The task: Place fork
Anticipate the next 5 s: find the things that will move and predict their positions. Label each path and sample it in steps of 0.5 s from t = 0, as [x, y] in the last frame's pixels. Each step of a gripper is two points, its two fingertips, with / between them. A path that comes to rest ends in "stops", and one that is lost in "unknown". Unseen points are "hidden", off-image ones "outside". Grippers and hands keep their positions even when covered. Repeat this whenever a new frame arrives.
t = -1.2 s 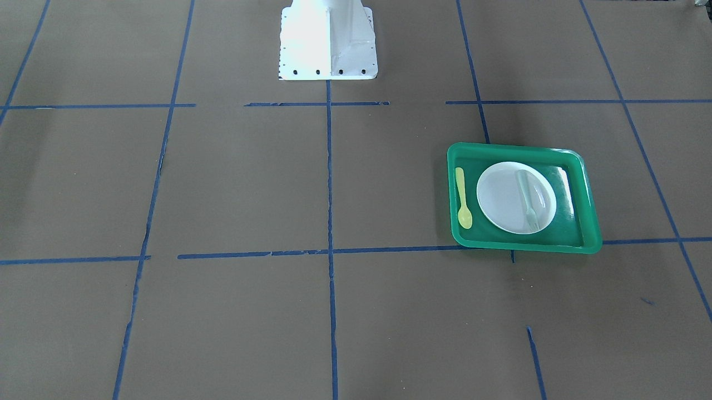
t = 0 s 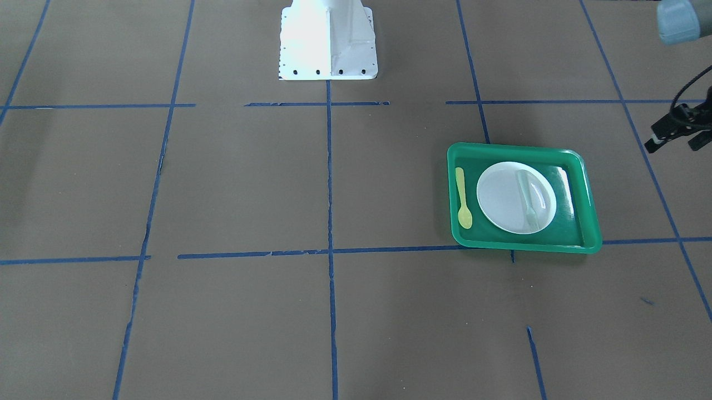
pale green plastic fork: [527, 199] [527, 199] [527, 199] [527, 199] [527, 199] [527, 199] [527, 199] [540, 197] [552, 196] [565, 195] [564, 198]
robot's left gripper: [692, 148]/[652, 149] [614, 173]/[572, 173] [576, 196]/[537, 194] [555, 199]/[519, 197] [549, 204]/[516, 202] [542, 204]/[515, 202] [539, 204]/[514, 202] [526, 203]/[521, 202] [535, 198]/[529, 197] [564, 197]/[558, 197] [571, 198]/[561, 197]

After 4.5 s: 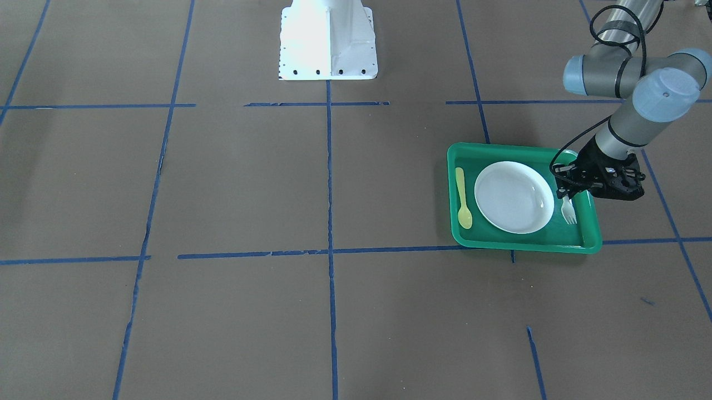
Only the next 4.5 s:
robot's left gripper: [564, 197]/[558, 197] [572, 198]/[561, 197] [595, 200]/[559, 194] [646, 189]/[602, 180] outside/[701, 162] outside outside outside stops

